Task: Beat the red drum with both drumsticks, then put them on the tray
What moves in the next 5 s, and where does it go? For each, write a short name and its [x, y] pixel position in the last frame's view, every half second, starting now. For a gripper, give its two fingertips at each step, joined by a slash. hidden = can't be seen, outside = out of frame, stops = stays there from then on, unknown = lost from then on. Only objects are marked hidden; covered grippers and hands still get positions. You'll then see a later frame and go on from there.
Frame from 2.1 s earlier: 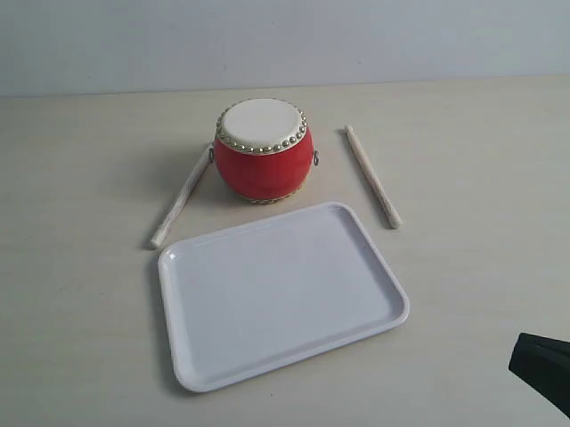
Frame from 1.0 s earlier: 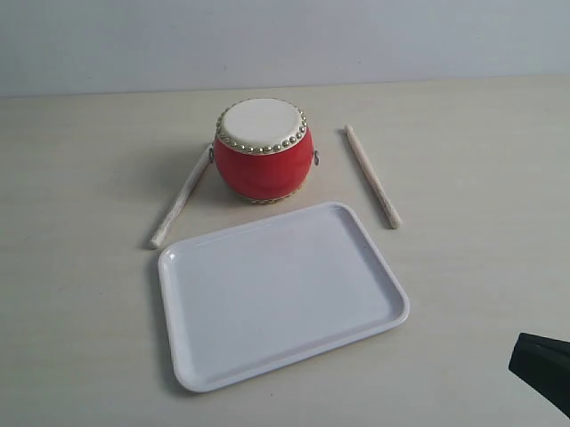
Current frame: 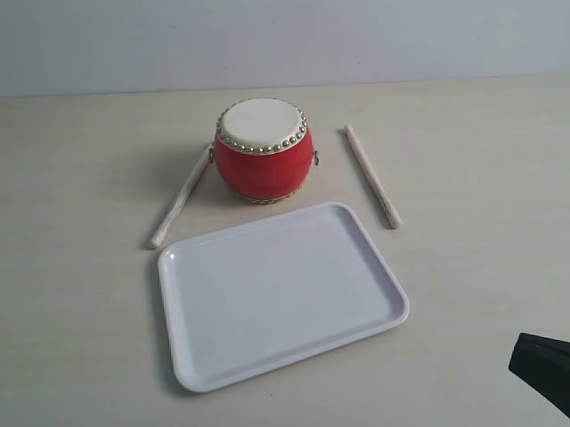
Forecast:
white wooden drumstick: [183, 195] [183, 195] [183, 195] [183, 195] [183, 195] [183, 195] [183, 195] [177, 181] [165, 157] [153, 133] [147, 133]
robot's left gripper: outside outside [71, 132]/[80, 134] [144, 176]/[177, 185] [152, 198]/[184, 207] [153, 208]/[185, 217] [154, 212]/[185, 221] [156, 216]/[183, 223] [160, 222]/[172, 225] [136, 162]/[150, 164] [120, 148]/[134, 151]
robot's right gripper: [506, 350]/[506, 350] [506, 350]/[506, 350] [506, 350]/[506, 350] [506, 350]/[506, 350] [506, 350]/[506, 350] [506, 350]/[506, 350] [506, 350]/[506, 350] [506, 350]/[506, 350] [506, 350]/[506, 350] [507, 349]/[507, 348] [510, 338]/[511, 338]

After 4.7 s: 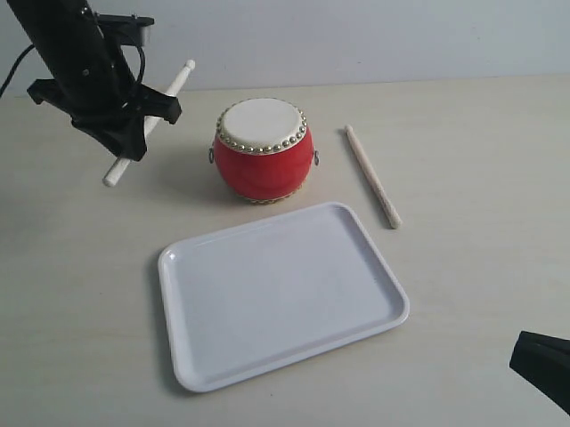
white wooden drumstick: [149, 124] [147, 139] [145, 154] stops
robot's left gripper: [126, 154]/[140, 156] [115, 177]/[129, 180] [118, 192]/[131, 197] [118, 185]/[131, 190] [119, 184]/[132, 189] stops
robot's right gripper: [507, 348]/[507, 348] [534, 296]/[535, 295] outside outside outside [488, 27]/[488, 27] [459, 92]/[460, 92] [401, 177]/[411, 174] [371, 186]/[403, 177] [364, 191]/[396, 183] [364, 207]/[396, 199]

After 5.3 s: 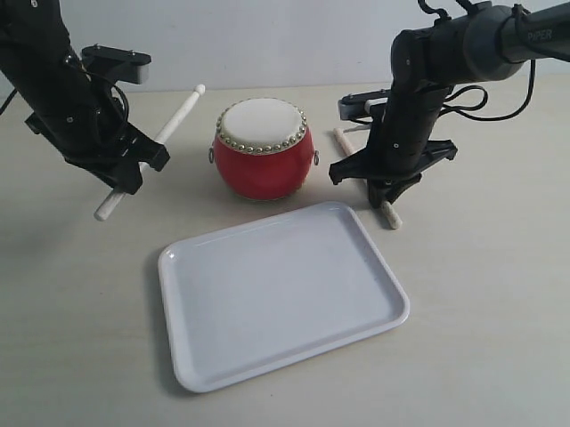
white wooden drumstick: [149, 154] [152, 139] [156, 123] [163, 124] [171, 155] [173, 156] [169, 141] [166, 125] [165, 107] [190, 161] [193, 153]
white wooden drumstick: [367, 178] [374, 154] [381, 131] [372, 127] [362, 140] [354, 132] [345, 147] [339, 150] [346, 106] [364, 40] [369, 30]
robot's left gripper: [123, 185]/[136, 189] [116, 195]/[129, 200] [124, 154]/[137, 161] [128, 149]/[140, 155] [139, 177]/[151, 183] [142, 188]/[154, 194] [142, 188]/[154, 194] [128, 143]/[141, 150] [125, 130]/[138, 136] [166, 214]/[178, 219] [162, 192]/[174, 197]
robot's right gripper: [372, 204]/[387, 201] [390, 175]/[402, 172] [413, 144]/[424, 138] [388, 158]/[399, 151] [388, 174]/[399, 166] [378, 129]/[389, 122] [375, 128]/[387, 121] [361, 189]/[372, 183] [366, 150]/[378, 144] [385, 76]/[398, 70] [389, 67]/[402, 60]

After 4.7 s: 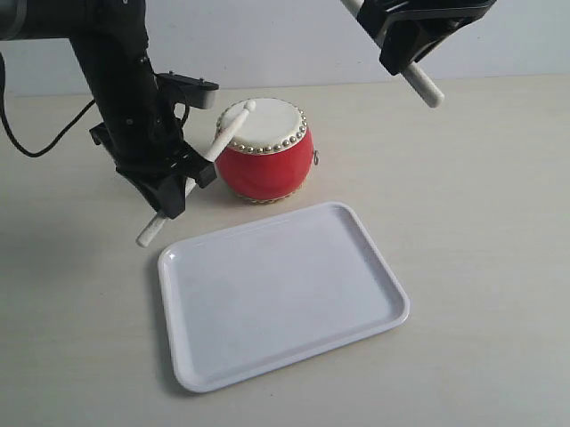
white wooden drumstick: [196, 174] [191, 139] [177, 101] [168, 74] [173, 87] [179, 100] [184, 110] [184, 110] [185, 113] [182, 109] [170, 95]
white wooden drumstick: [370, 22] [369, 35] [362, 92] [359, 131] [372, 97] [384, 62] [387, 48] [350, 113] [343, 103] [356, 61] [369, 46]
robot's left gripper: [166, 211]/[177, 216] [160, 179]/[172, 185] [140, 129]/[154, 135] [136, 119]/[149, 125] [155, 167]/[167, 172] [161, 187]/[173, 193] [155, 161]/[168, 167] [155, 161]/[168, 167] [155, 161]/[168, 167] [158, 192]/[169, 198] [163, 239]/[174, 245]
robot's right gripper: [389, 67]/[402, 60] [385, 78]/[398, 71] [373, 211]/[383, 205] [378, 164]/[389, 158] [396, 120]/[408, 113] [410, 77]/[423, 70] [404, 90]/[417, 83] [356, 209]/[367, 203] [361, 146]/[372, 140] [377, 86]/[390, 80] [387, 61]/[400, 55]

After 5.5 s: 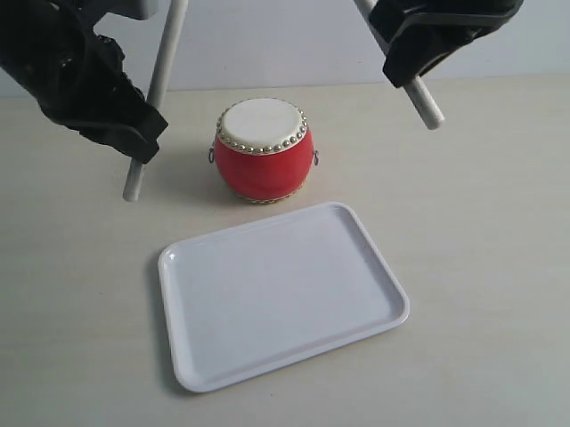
white wooden drumstick: [159, 80] [166, 107] [221, 189] [241, 209] [256, 246] [254, 246] [253, 246] [253, 249] [254, 253] [255, 257] [255, 258]
white wooden drumstick: [383, 32] [393, 92] [471, 67] [491, 52] [486, 48] [486, 48] [485, 49] [476, 54] [464, 61] [452, 67] [436, 93]
robot's left gripper: [138, 150]/[151, 156] [143, 175]/[154, 183] [180, 238]/[189, 249] [198, 236]/[203, 249] [208, 262]/[211, 276] [205, 262]/[207, 276] [204, 259]/[207, 273] [201, 246]/[209, 285] [196, 219]/[209, 261] [215, 195]/[240, 230] [220, 197]/[251, 227]
robot's right gripper: [391, 78]/[405, 72] [407, 150]/[422, 144] [477, 116]/[493, 108] [496, 101]/[512, 93] [490, 96]/[506, 89] [488, 96]/[505, 89] [488, 96]/[504, 89] [488, 97]/[504, 89] [484, 99]/[500, 93] [452, 112]/[468, 107] [451, 137]/[467, 133]

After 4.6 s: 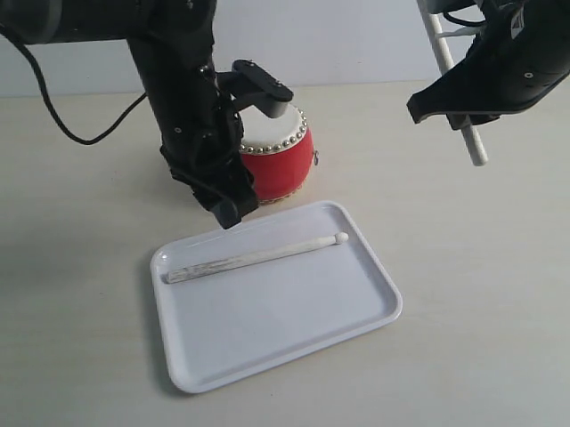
white wooden drumstick: [450, 68] [432, 100] [410, 177] [372, 193] [344, 151] [284, 107] [246, 92] [235, 85] [232, 80] [210, 104] [237, 190]
robot's left gripper: [208, 194]/[235, 227] [223, 198]/[254, 227] [216, 207]/[238, 227] [172, 166]/[199, 187] [213, 126]/[239, 141] [252, 99]/[262, 111] [253, 81]/[262, 90] [261, 76]/[263, 78] [259, 75]/[262, 78] [234, 114]/[240, 117] [246, 233]/[255, 244]
robot's right gripper: [452, 121]/[467, 116] [440, 138]/[456, 136] [404, 239]/[419, 242] [334, 234]/[347, 242] [345, 209]/[358, 203] [283, 169]/[296, 164] [232, 157]/[244, 153] [226, 151]/[238, 145] [198, 162]/[251, 138] [237, 127]/[307, 105] [438, 42]/[532, 39]

